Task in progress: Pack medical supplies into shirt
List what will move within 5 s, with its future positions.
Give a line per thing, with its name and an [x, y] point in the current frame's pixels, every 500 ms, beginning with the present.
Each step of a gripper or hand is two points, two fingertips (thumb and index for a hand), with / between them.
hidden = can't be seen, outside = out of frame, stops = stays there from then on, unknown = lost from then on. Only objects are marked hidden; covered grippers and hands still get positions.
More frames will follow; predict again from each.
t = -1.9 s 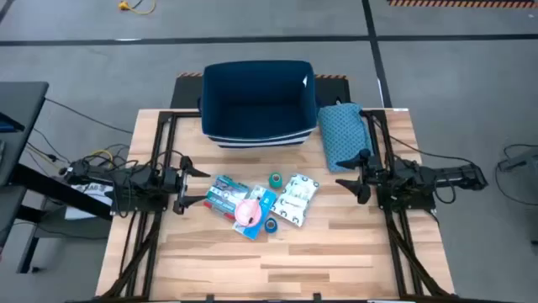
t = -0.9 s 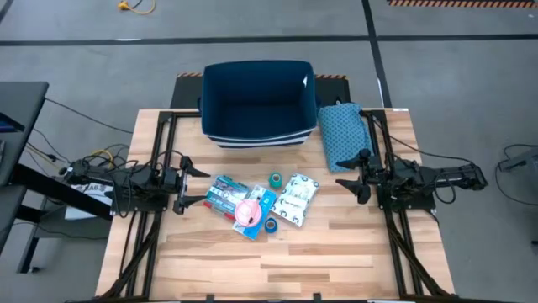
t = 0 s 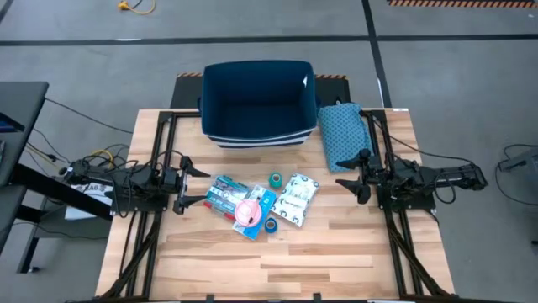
robot's right gripper: [336, 180]/[336, 164] [336, 180]/[336, 164] [340, 174]/[338, 161] [344, 162]/[340, 155] [352, 153]/[347, 145] [320, 166]/[324, 153] [302, 191]/[305, 175] [292, 201]/[296, 185] [293, 209]/[296, 193] stops

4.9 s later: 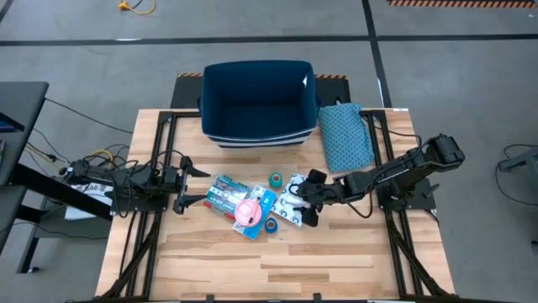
small white packet: [293, 200] [293, 200] [294, 199] [293, 198] [282, 185] [270, 127] [272, 130] [274, 133] hidden hidden hidden
robot's right gripper: [293, 208]/[296, 193] [296, 206]/[299, 190] [297, 206]/[299, 194] [297, 202]/[298, 199] [282, 186]/[282, 183] [272, 125]/[273, 120] [279, 88]/[281, 85] [272, 103]/[276, 96] [276, 111]/[282, 98] [297, 164]/[297, 149] [282, 185]/[281, 171]

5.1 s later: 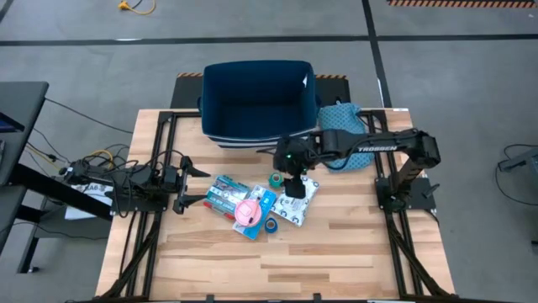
green bandage roll: [276, 179] [276, 179] [276, 179] [276, 179] [276, 179] [276, 179] [276, 179] hidden hidden hidden [271, 88]
robot's right gripper: [281, 185]/[280, 170] [277, 188]/[278, 174] [274, 188]/[276, 175] [274, 182]/[276, 169] [274, 186]/[276, 173] [275, 183]/[276, 170] [275, 183]/[276, 172] [278, 182]/[278, 178] [278, 171]/[278, 169] [267, 140]/[267, 138] [275, 97]/[276, 95]

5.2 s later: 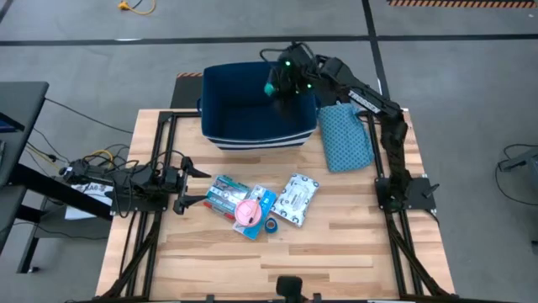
green bandage roll: [271, 88] [271, 93] [272, 94] [278, 104] [274, 106] [273, 111] [272, 110] [272, 106] hidden hidden [265, 119]
human hand: outside [293, 300]/[298, 286] [293, 301]/[299, 287] [298, 301]/[304, 291] [293, 301]/[299, 291] outside outside [258, 297]/[297, 292] [258, 298]/[301, 289] [314, 295]/[288, 294] [315, 295]/[284, 286]
robot's right gripper: [273, 94]/[274, 92] [270, 103]/[272, 94] [272, 109]/[275, 96] [277, 117]/[279, 106] [277, 112]/[279, 103] [272, 114]/[273, 109] [274, 118]/[275, 112] [271, 122]/[273, 111] [275, 119]/[278, 105] [284, 125]/[276, 111] [278, 112]/[272, 98]

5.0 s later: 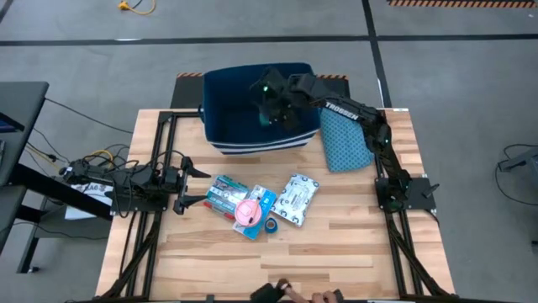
green bandage roll: [265, 119] [240, 124] [240, 126] [247, 138] [248, 140] stops
robot's right gripper: [278, 112]/[272, 98] [278, 101]/[276, 84] [281, 128]/[285, 111] [286, 189]/[287, 172] [276, 217]/[275, 201] [273, 231]/[271, 215] [271, 233]/[271, 217] [271, 232]/[270, 216] [273, 235]/[272, 219] stops

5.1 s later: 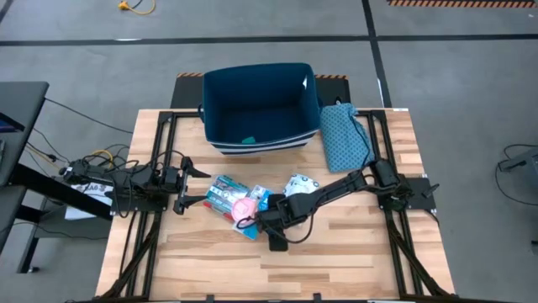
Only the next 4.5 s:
blue bandage roll: hidden hidden hidden hidden hidden hidden [270, 101] [267, 131] [259, 136] [258, 135]
robot's left gripper: [211, 177]/[208, 197] [211, 177]/[208, 197] [211, 177]/[208, 197] [211, 177]/[208, 197] [211, 178]/[208, 196] [209, 190]/[201, 208] [210, 186]/[203, 204] stops
robot's right gripper: [269, 235]/[269, 220] [271, 232]/[271, 224] [278, 231]/[278, 224] [281, 211]/[280, 203] [270, 156]/[270, 147] [267, 102]/[269, 95] [270, 90]/[273, 80] [269, 108]/[273, 90] [275, 158]/[270, 140] [267, 182]/[259, 164]

